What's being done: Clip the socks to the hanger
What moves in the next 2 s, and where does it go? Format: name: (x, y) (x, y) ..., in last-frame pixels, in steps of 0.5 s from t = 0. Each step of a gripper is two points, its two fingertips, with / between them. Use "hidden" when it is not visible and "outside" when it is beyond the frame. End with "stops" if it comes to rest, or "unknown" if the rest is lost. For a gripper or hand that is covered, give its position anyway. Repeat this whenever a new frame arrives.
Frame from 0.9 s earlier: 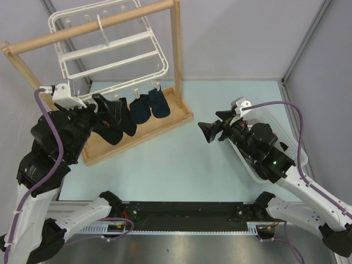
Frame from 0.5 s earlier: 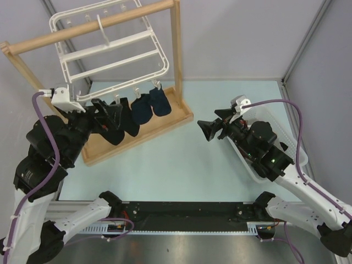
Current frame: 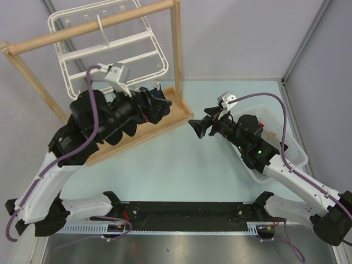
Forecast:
robot's left gripper: (149, 95)/(169, 101) (155, 85)/(179, 87) (119, 94)/(143, 91) (112, 101)/(136, 100) (79, 116)/(99, 120)
robot's right gripper: (190, 120)/(204, 109) (182, 117)/(196, 106) (178, 116)/(191, 104) (188, 114)/(203, 104) (244, 112)/(268, 109)

